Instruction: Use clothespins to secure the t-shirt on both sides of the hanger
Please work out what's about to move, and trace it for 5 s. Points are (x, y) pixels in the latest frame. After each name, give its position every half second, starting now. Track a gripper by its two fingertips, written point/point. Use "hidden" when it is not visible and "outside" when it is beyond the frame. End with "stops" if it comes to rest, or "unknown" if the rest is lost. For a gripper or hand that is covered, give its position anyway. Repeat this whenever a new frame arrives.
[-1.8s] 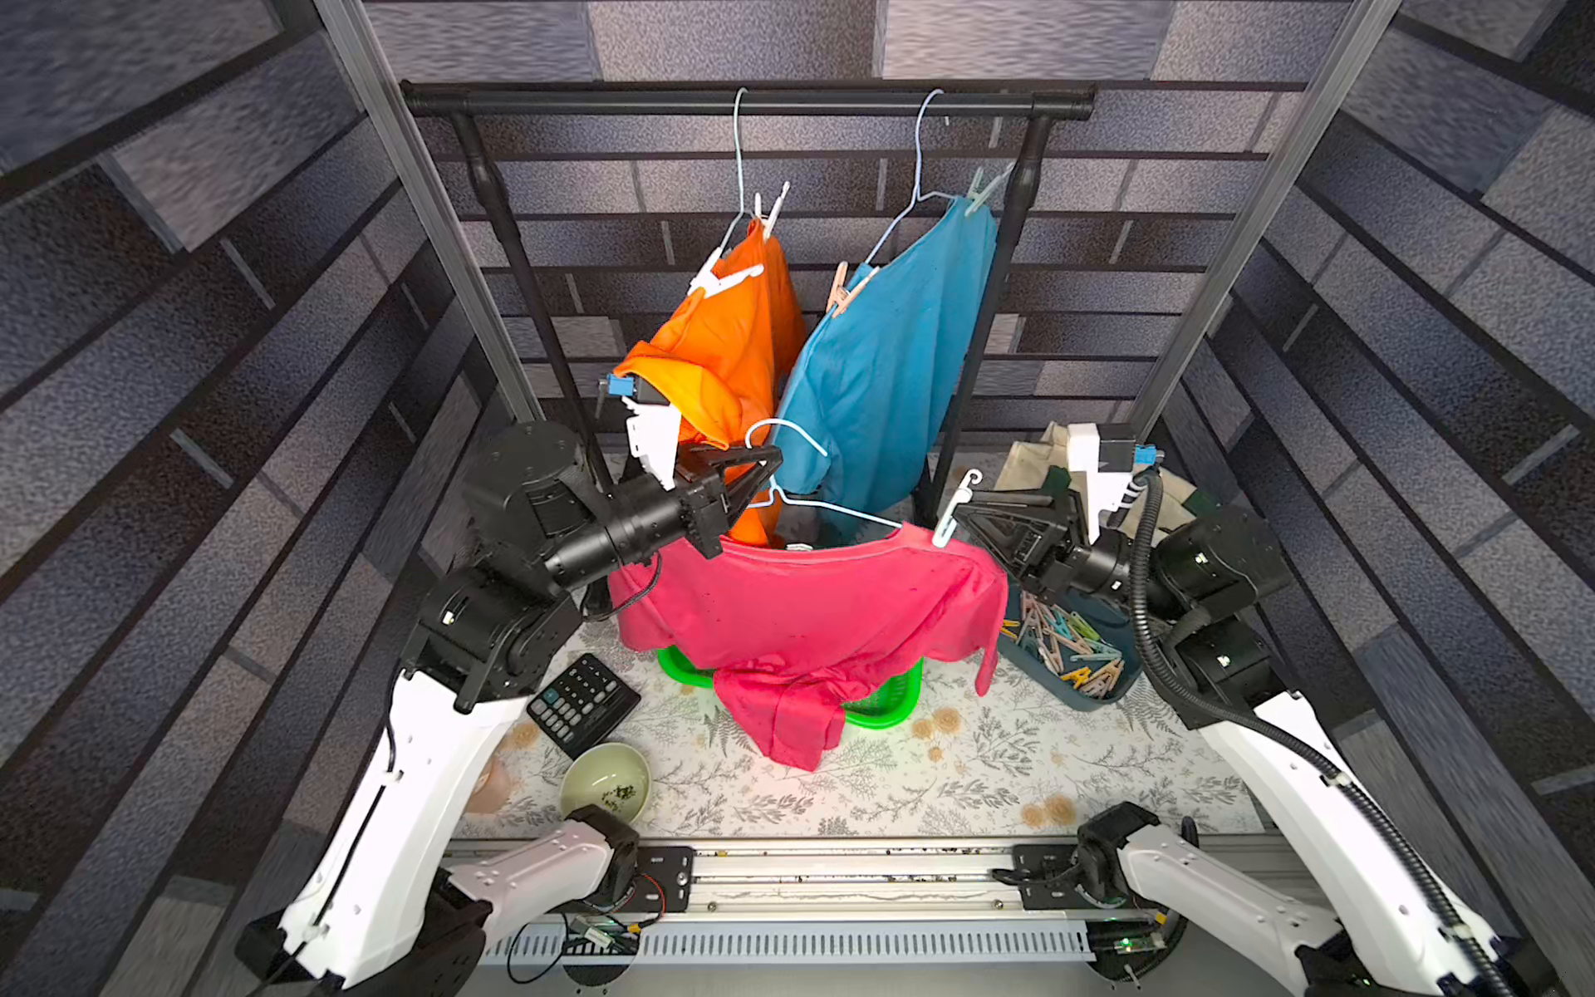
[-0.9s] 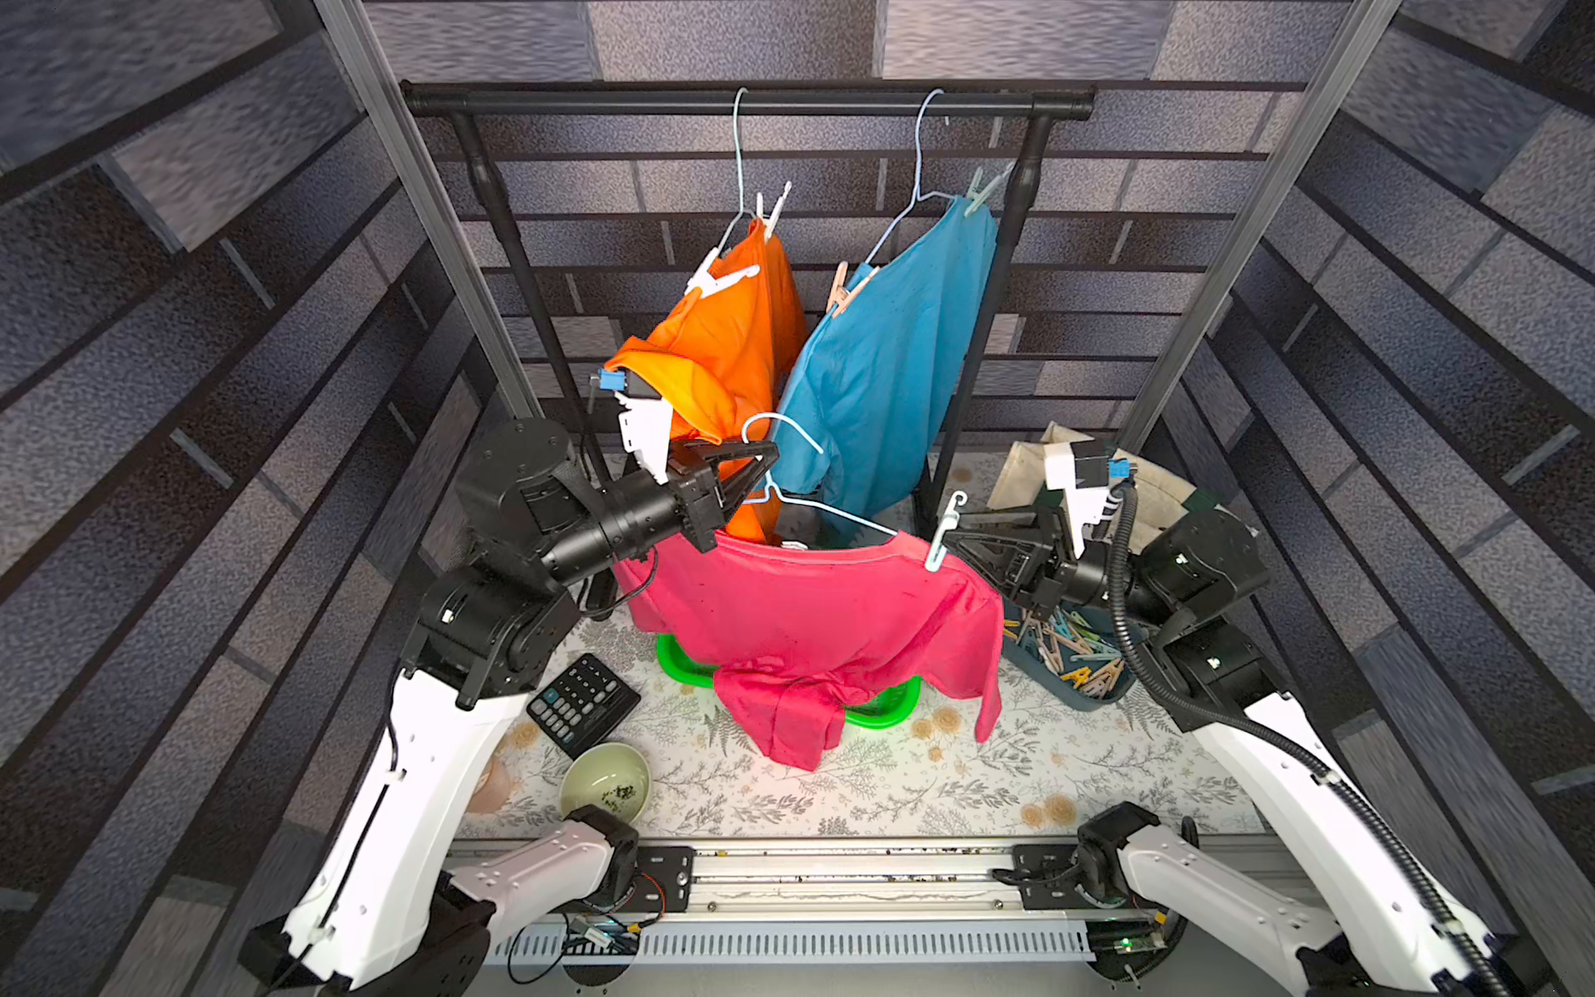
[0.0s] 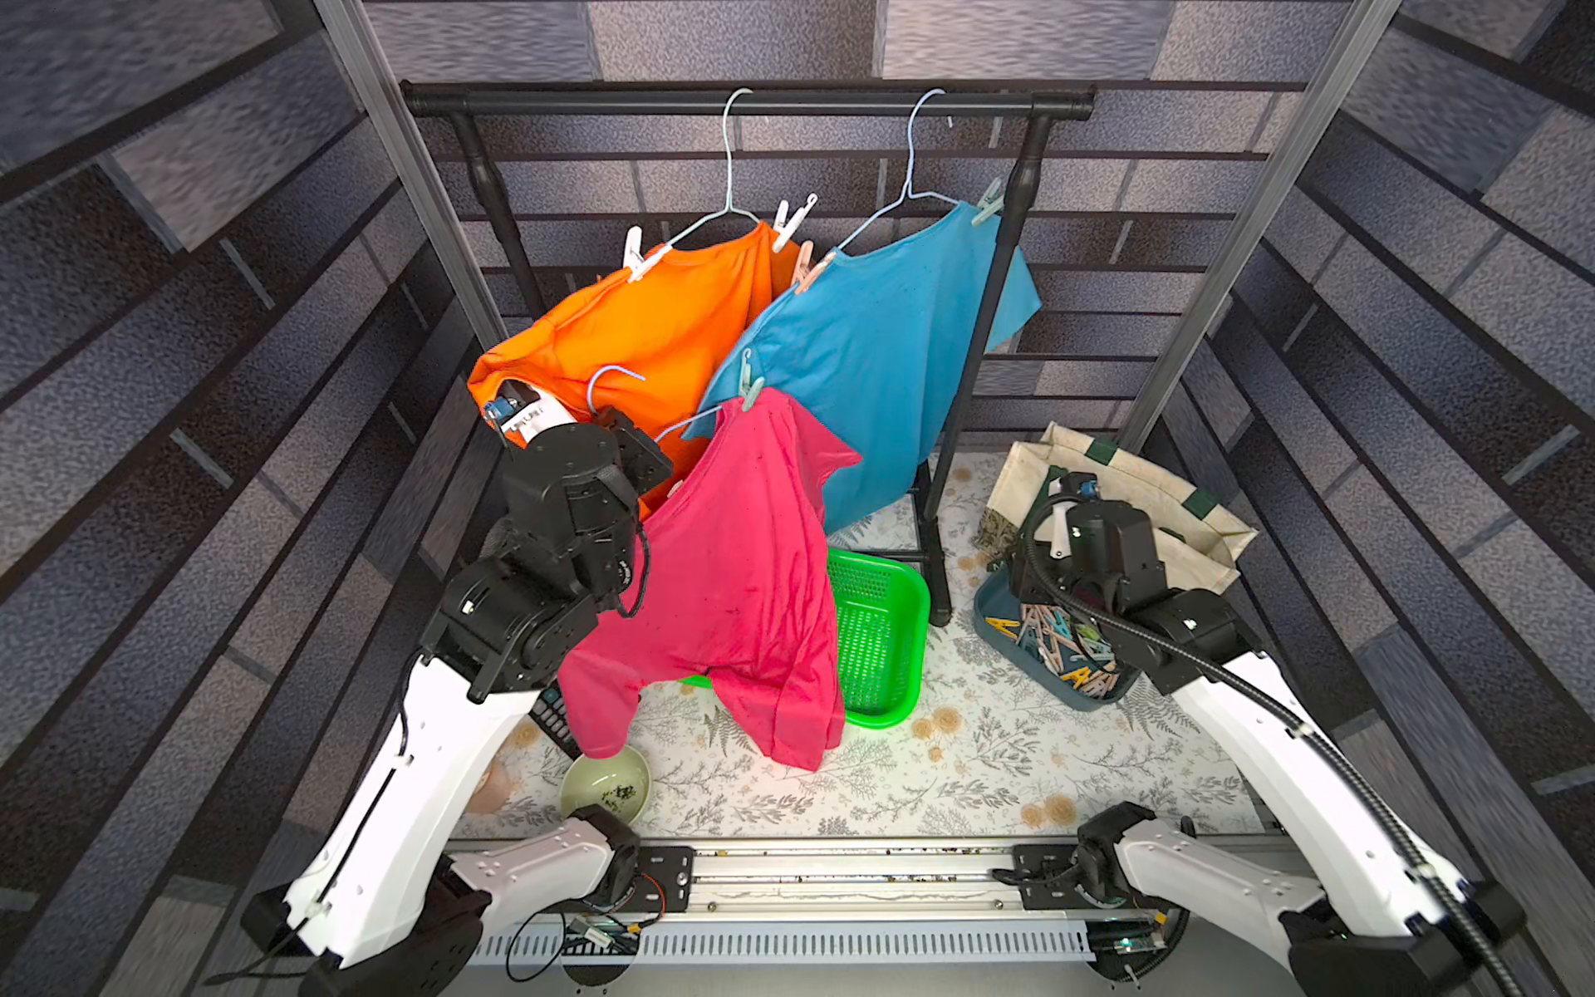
right gripper: (1022, 541)/(1002, 558) (1032, 618)/(1049, 626) (1013, 606)/(1031, 616) (1009, 598)/(1027, 608) (1009, 600)/(1027, 610) (1009, 601)/(1026, 611) (1037, 603)/(1048, 609) (974, 717)/(984, 722) (949, 747)/(959, 754) (953, 768)/(963, 773) (968, 757)/(978, 764)

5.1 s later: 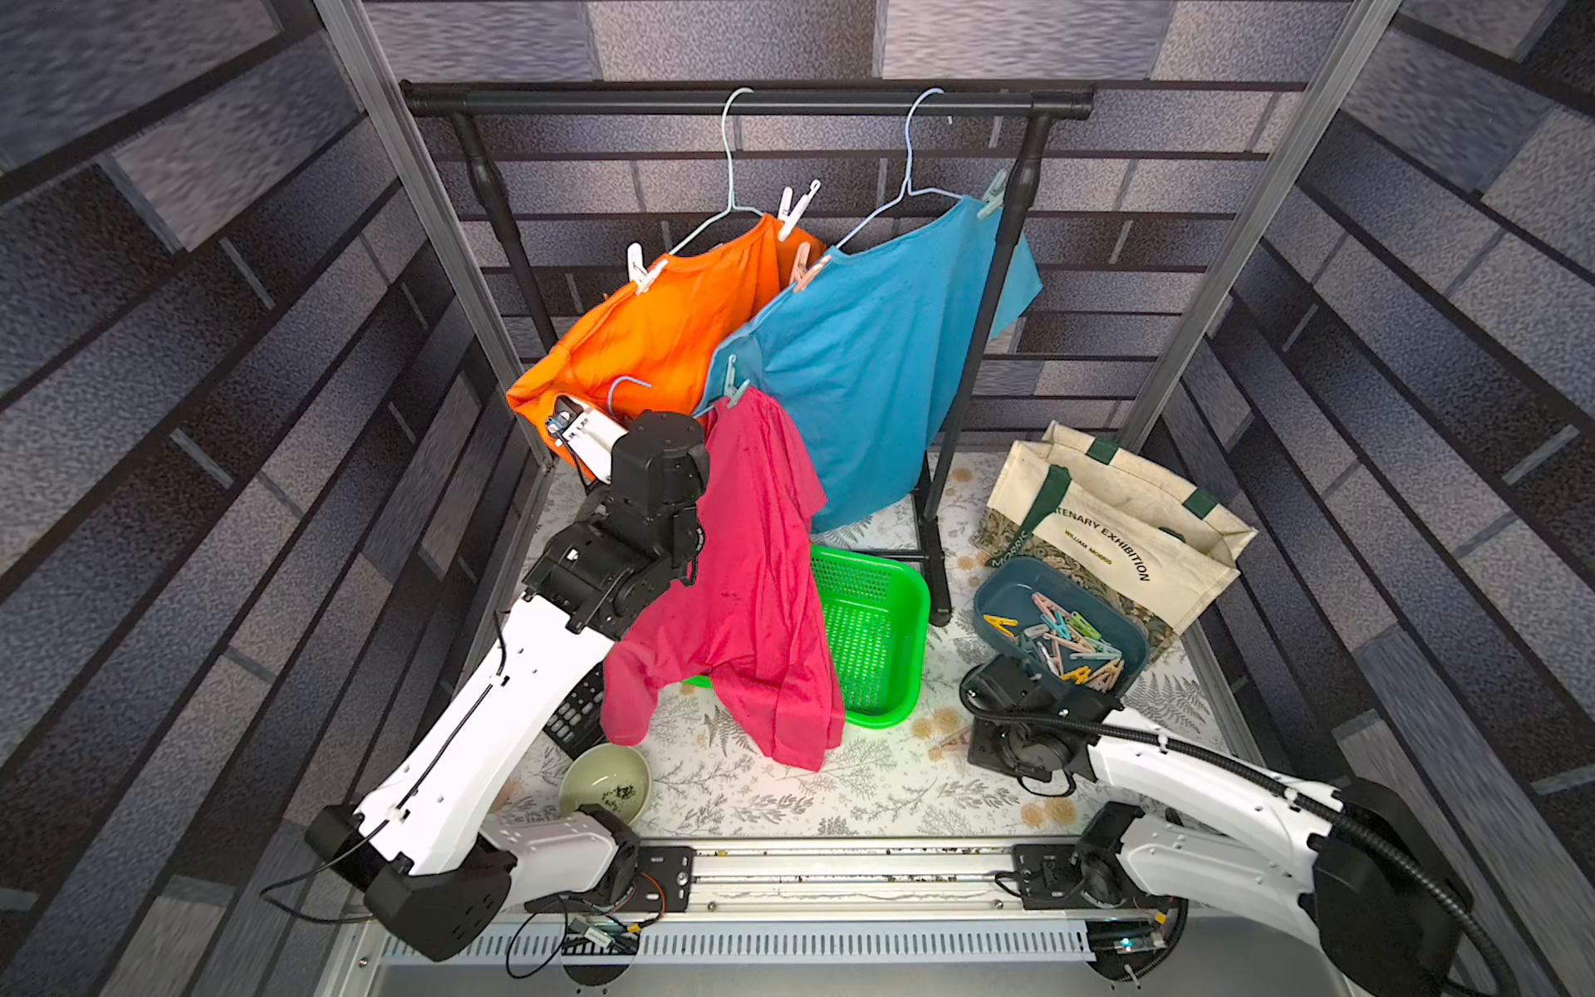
pink t-shirt: (728, 586) (730, 586) (730, 586) (730, 586) (729, 586) (730, 585) (744, 584) (758, 583) (767, 581) stops
light blue wire hanger: (670, 466) (673, 466) (671, 466) (670, 466) (669, 466) (671, 464) (686, 451) (703, 440) (721, 435) stops
mint green clothespin: (735, 381) (738, 381) (738, 381) (734, 381) (731, 381) (729, 378) (737, 360) (743, 346) hidden hidden hidden
peach clothespin: hidden (954, 743) (954, 738) (955, 733) (956, 736) (947, 722) (899, 645) (836, 581) (738, 571) (713, 571) (713, 578)
left gripper: (668, 444)/(675, 454) (670, 444)/(678, 454) (668, 444)/(675, 454) (668, 443)/(675, 453) (666, 442)/(674, 452) (669, 437)/(676, 447) (686, 414)/(694, 424) (706, 394)/(714, 404) (729, 385)/(736, 395) (720, 379)/(728, 389) (735, 381)/(743, 391)
right gripper: (972, 753)/(982, 760) (977, 727)/(991, 742) (977, 744)/(990, 761) (956, 708)/(971, 720) (950, 719)/(966, 728) (936, 713)/(952, 721) (891, 638)/(901, 649) (832, 575)/(836, 588) (739, 562)/(736, 574) (720, 556)/(718, 566) (725, 561)/(720, 573)

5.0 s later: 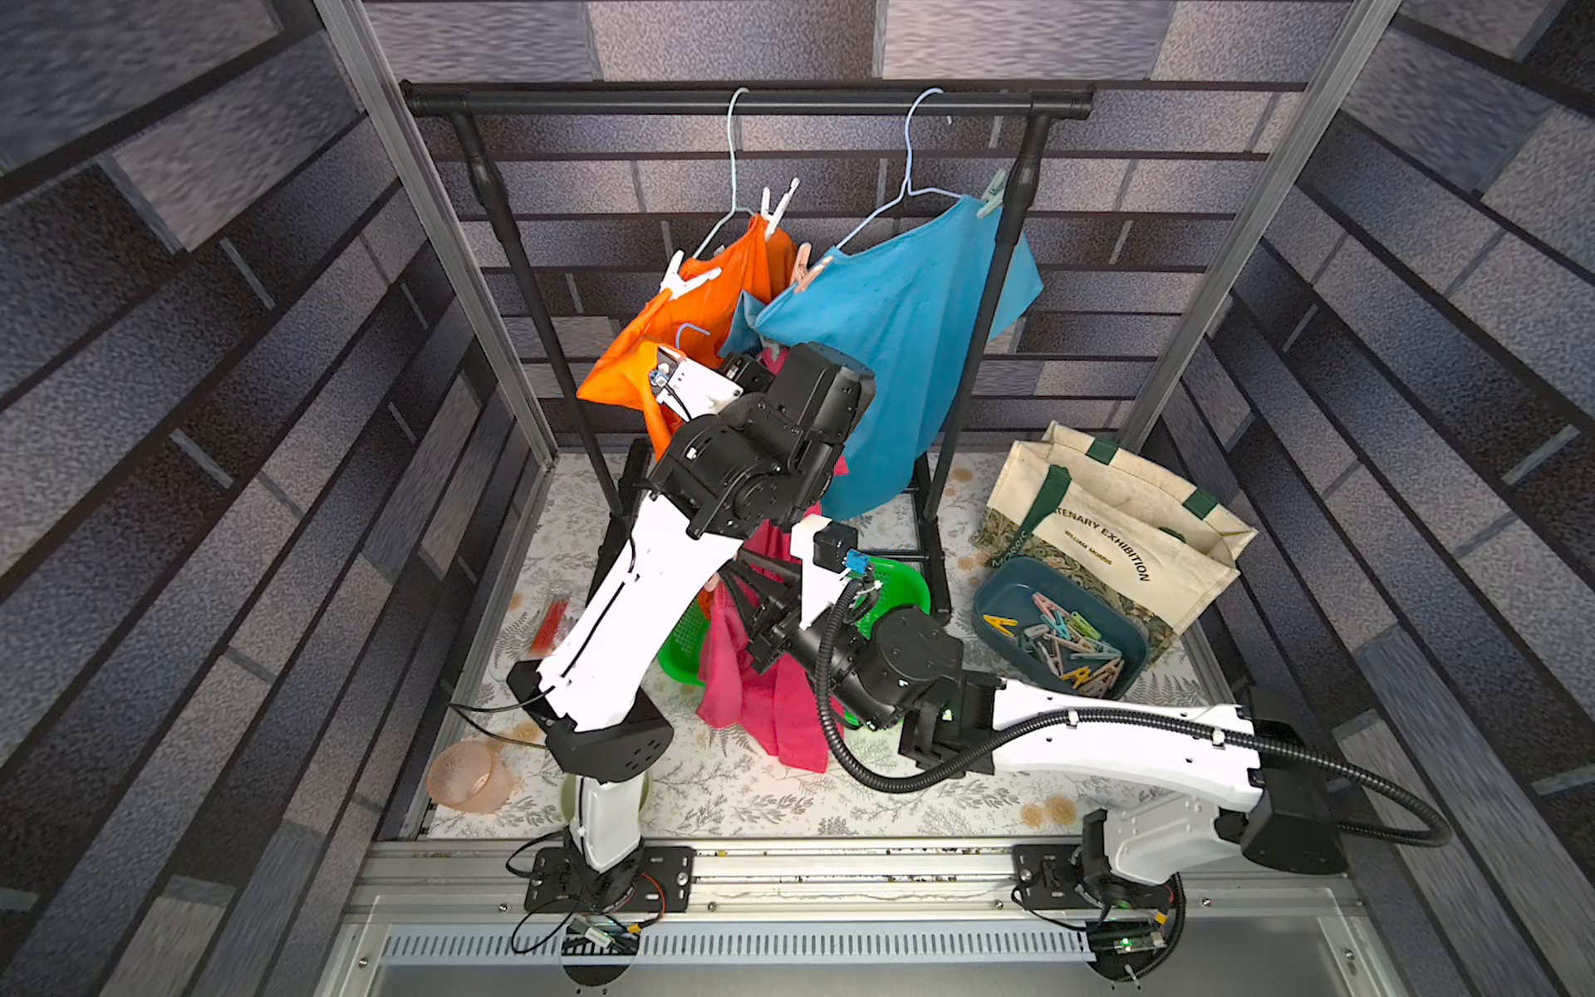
pink t-shirt: (773, 581) (775, 581) (769, 581) (768, 581) (771, 580) (778, 578) (788, 568) (739, 607) (765, 621) (785, 633) (783, 633)
light blue wire hanger: (725, 431) (723, 429) (717, 427) (708, 424) (728, 425) (758, 428) (763, 424) (744, 470) (771, 498) (793, 521) (793, 521)
left gripper: (735, 381)/(743, 391) (733, 379)/(740, 389) (725, 377)/(732, 387) (713, 371)/(720, 381) (741, 371)/(748, 381) (780, 376)/(787, 386) (775, 371)/(783, 381) (747, 409)/(754, 419) (777, 446)/(780, 458) (800, 476)/(800, 489) (800, 476)/(800, 489)
right gripper: (725, 561)/(720, 573) (740, 536)/(735, 548) (728, 538)/(723, 550) (718, 536)/(713, 548) (710, 574)/(704, 596) (706, 626)/(697, 656) (785, 628)/(755, 663) (877, 537)/(855, 574) (833, 510)/(823, 547) (797, 488)/(797, 524) (793, 484)/(793, 513)

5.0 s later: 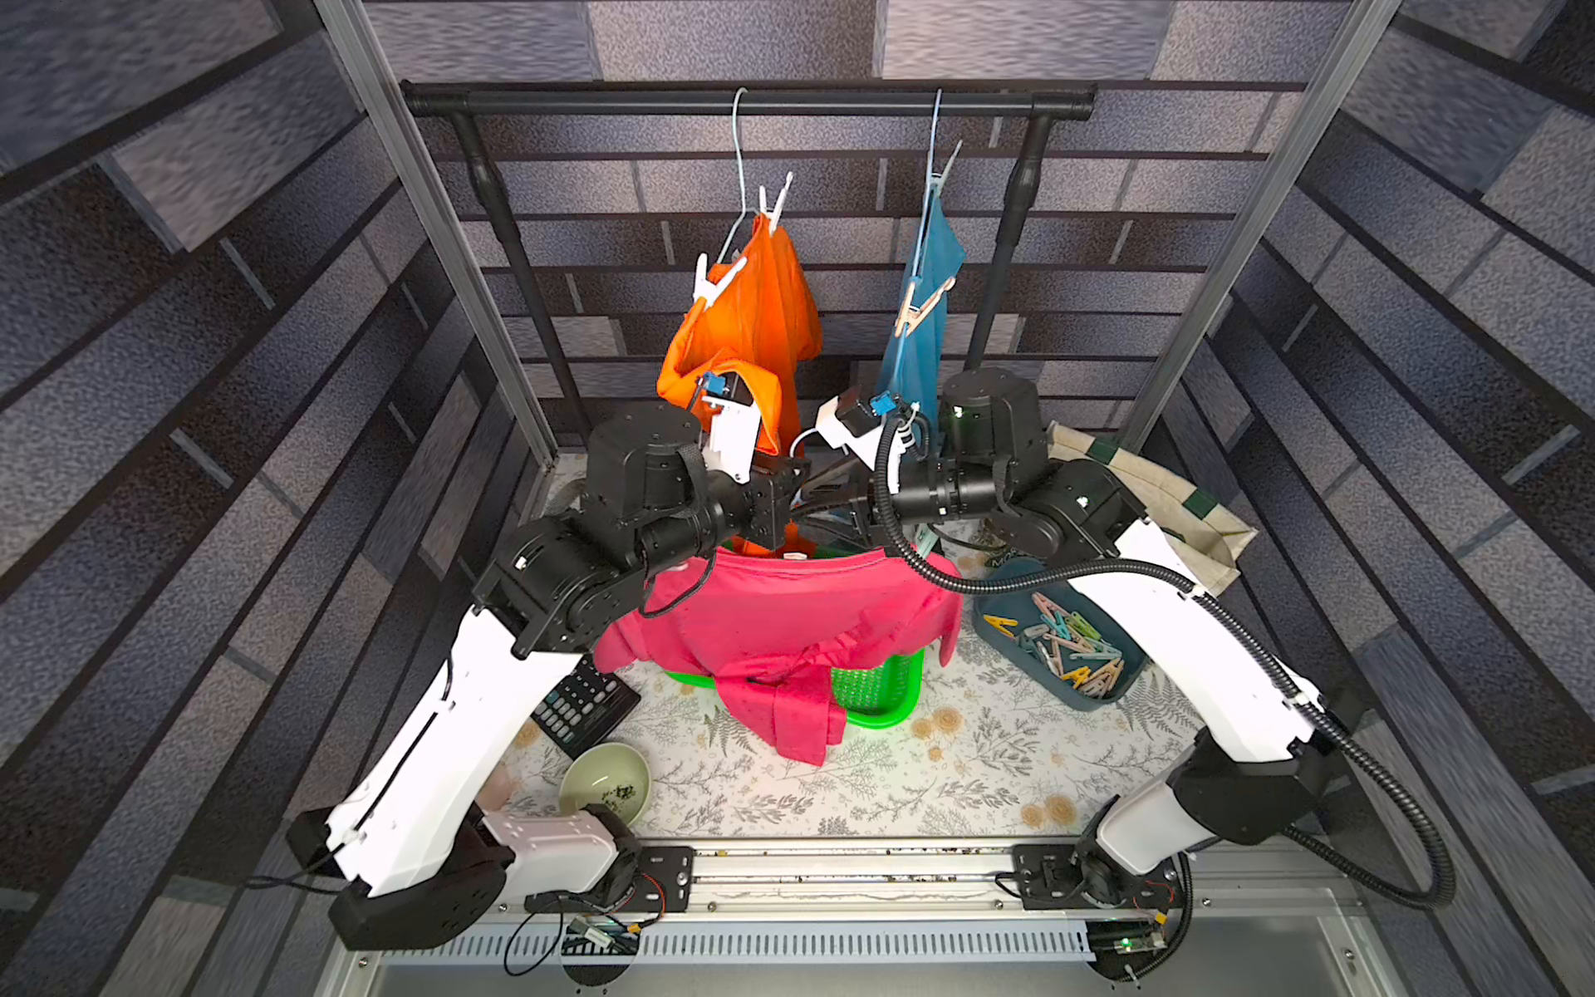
pink t-shirt: (783, 633) (803, 642) (841, 644) (856, 645) (870, 648) (890, 663) stops
light blue wire hanger: (793, 521) (811, 534) (835, 541) (874, 536) (892, 538) (902, 563) stops
mint green clothespin: hidden hidden (976, 561) (1016, 563) (1037, 568) (1047, 596) stops
peach clothespin: hidden (692, 589) (704, 569) (739, 570) (758, 578) (773, 601) (783, 598) (775, 593) stops
left gripper: (800, 476)/(800, 489) (809, 481)/(809, 517) (805, 519)/(798, 560) (787, 577)/(760, 614) (768, 636)/(728, 670) (760, 670)/(735, 700) (770, 695)/(743, 715) (815, 651)/(785, 675) (812, 622)/(780, 648) (808, 604)/(776, 627) (809, 609)/(779, 601)
right gripper: (793, 484)/(793, 513) (801, 508)/(801, 520) (822, 517)/(823, 529) (851, 513)/(854, 525) (865, 518)/(870, 528) (870, 543)/(875, 553) stops

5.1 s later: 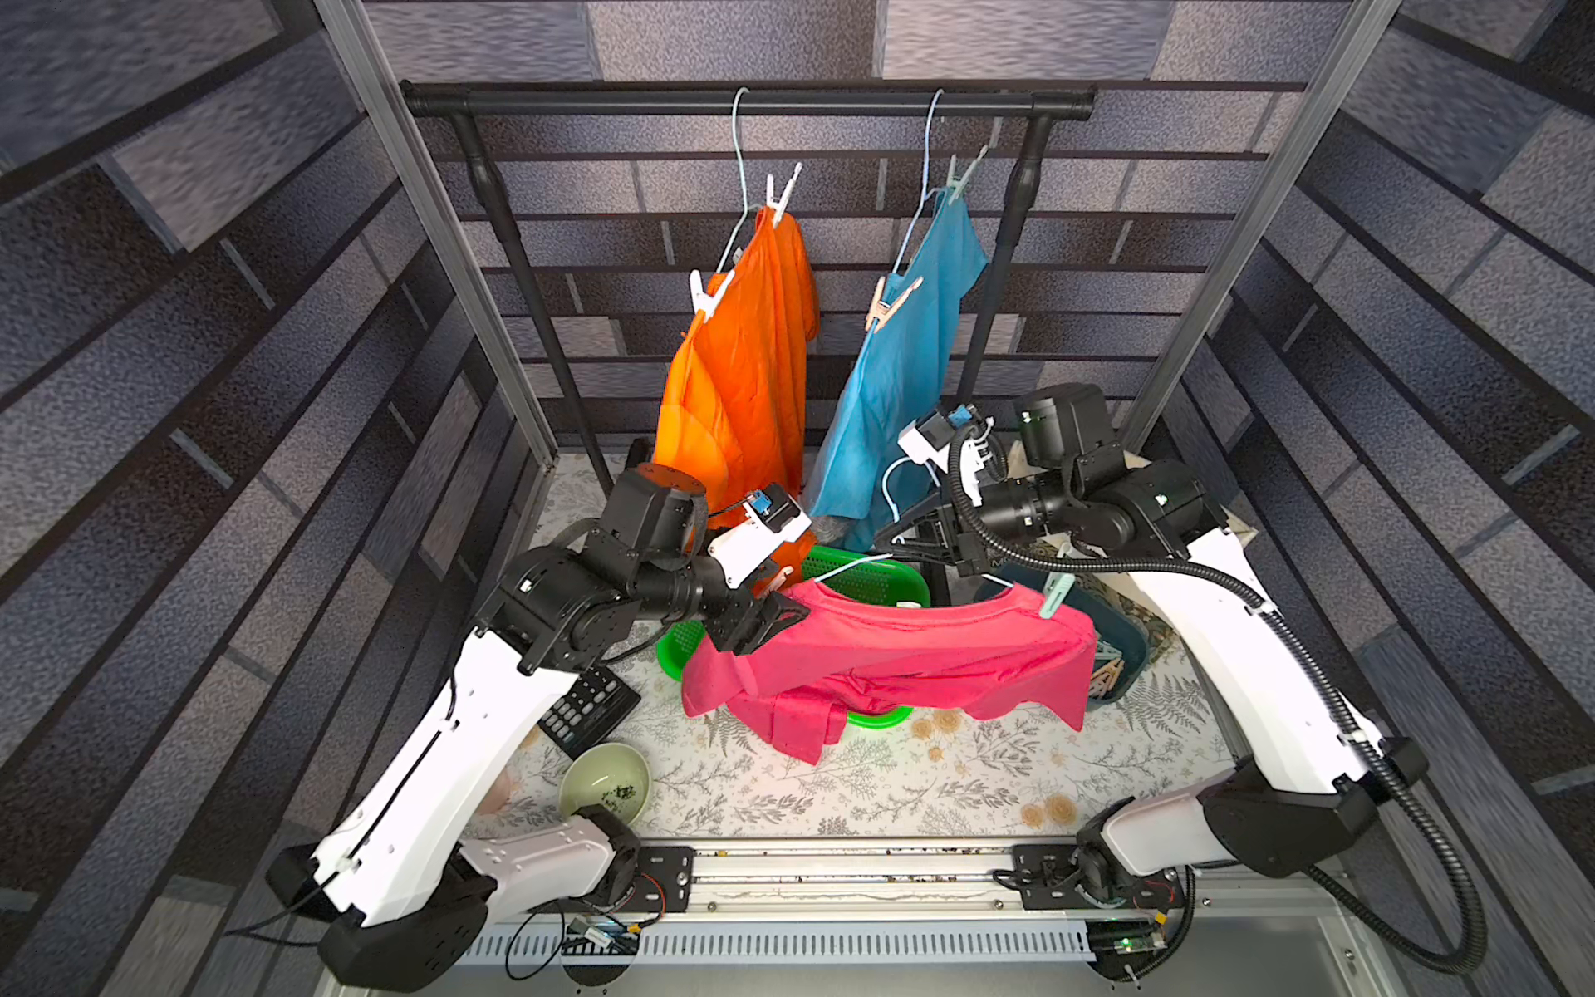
pink t-shirt: (885, 658) (887, 658) (882, 656) (882, 651) (882, 650) (880, 662) (878, 670) (862, 668) (789, 645) (695, 575) (658, 532)
light blue wire hanger: (910, 553) (910, 553) (905, 551) (905, 541) (902, 535) (886, 557) (876, 581) (862, 578) (761, 558) (563, 504) (563, 433)
mint green clothespin: (1057, 593) (1057, 591) (1049, 588) (1049, 581) (1047, 576) (1036, 581) (1026, 588) (1014, 578) (922, 498) (701, 330) (657, 283)
peach clothespin: (773, 586) (770, 596) (763, 596) (753, 593) (744, 594) (735, 629) (727, 661) (714, 661) (631, 691) (474, 723) hidden
left gripper: (810, 611)/(780, 596) (797, 581)/(778, 593) (780, 576)/(760, 593) (777, 574)/(744, 561) (769, 571)/(721, 531) (779, 589)/(726, 535) (827, 617)/(793, 576) (823, 605)/(816, 599) (725, 597)/(717, 590) (527, 565)/(518, 561) (543, 485)/(540, 485)
right gripper: (877, 533)/(882, 543) (877, 533)/(882, 543) (872, 531)/(877, 541) (874, 523)/(879, 533) (873, 518)/(879, 528) (860, 544)/(865, 554) (845, 571)/(850, 581) (848, 558)/(851, 575) (886, 492)/(874, 540) (975, 440)/(943, 488) (941, 456)/(909, 498)

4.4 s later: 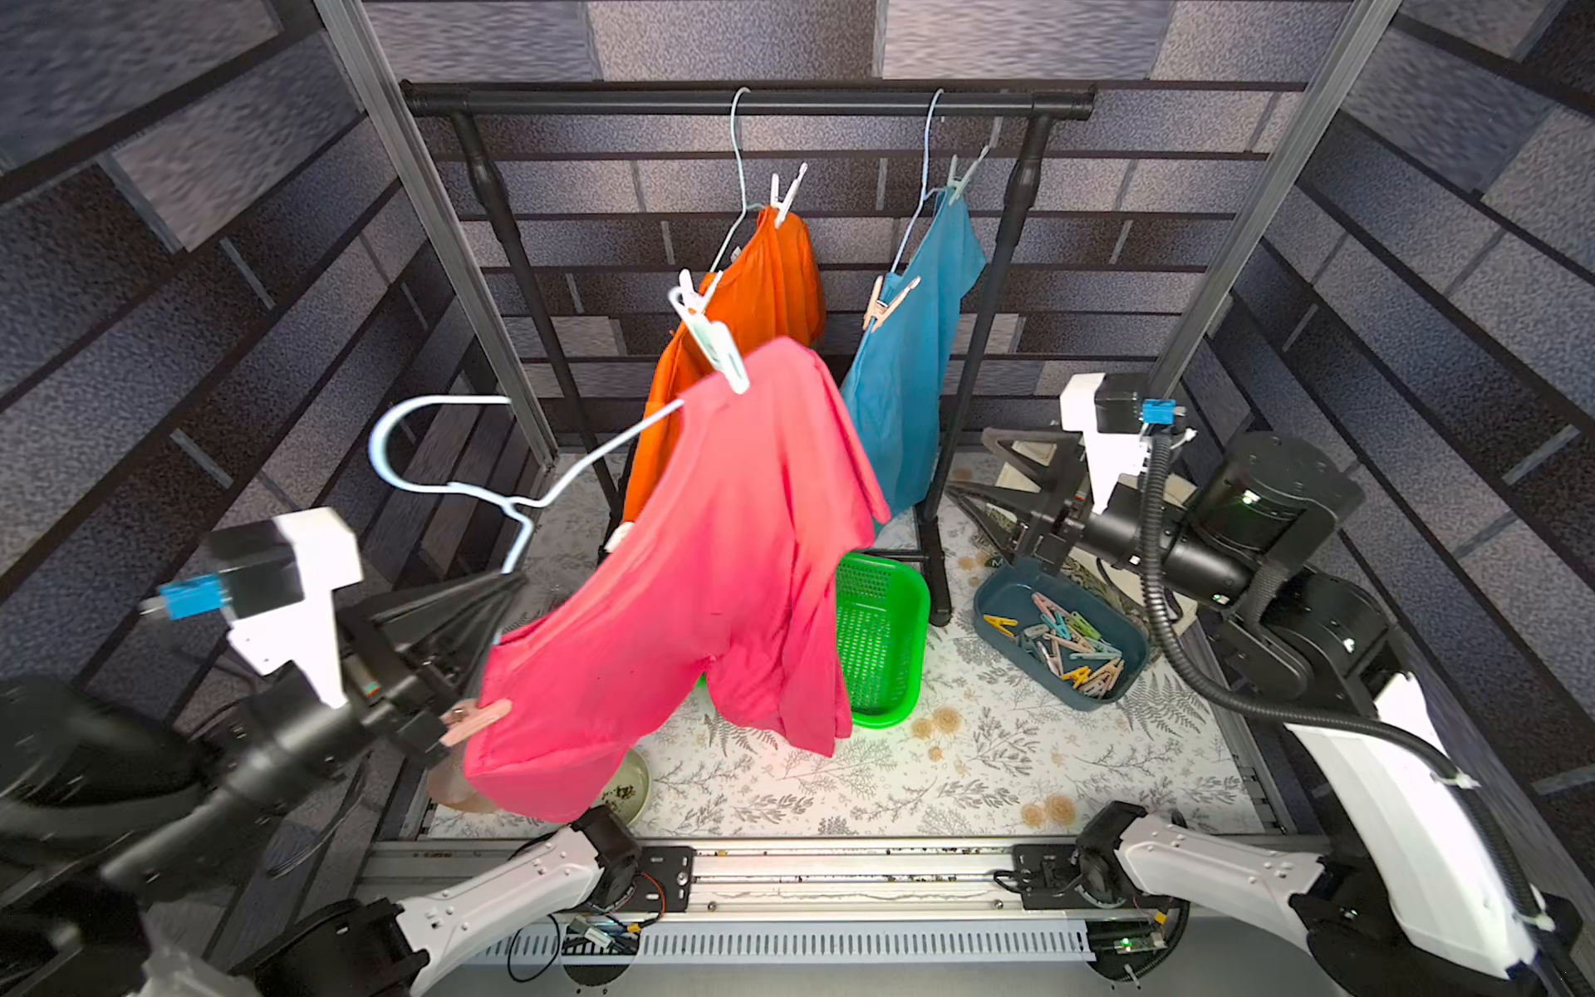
pink t-shirt: (703, 583) (665, 541) (628, 498) (606, 481) (636, 538) (629, 493) (634, 434) (637, 293) (643, 289) (633, 356) (633, 361)
light blue wire hanger: (563, 518) (563, 447) (563, 376) (578, 338) (623, 404) (579, 357) (593, 289) (569, 181) (598, 189) (596, 222) (601, 222)
mint green clothespin: (710, 339) (666, 293) (621, 246) (602, 230) (656, 305) (608, 266) (609, 214) (574, 64) (593, 75) (576, 147) (566, 159)
peach clothespin: (474, 723) hidden hidden hidden (597, 548) (569, 509) (590, 419) (581, 338) (611, 319) stops
left gripper: (523, 581)/(513, 576) (539, 501)/(536, 500) (555, 421)/(558, 424) (580, 374)/(587, 381) (614, 437)/(622, 442) (575, 386)/(585, 391) (593, 313)/(603, 316) (567, 218)/(577, 220) (601, 209)/(611, 209) (593, 219)/(623, 209) (489, 259)/(521, 247)
right gripper: (982, 436)/(950, 486) (948, 453)/(916, 496) (914, 470)/(882, 506) (887, 485)/(855, 515) (883, 489)/(853, 520) (878, 488)/(848, 515) (888, 487)/(859, 514) (881, 494)/(854, 519) (875, 511)/(847, 536) (875, 511)/(847, 536) (922, 516)/(902, 538)

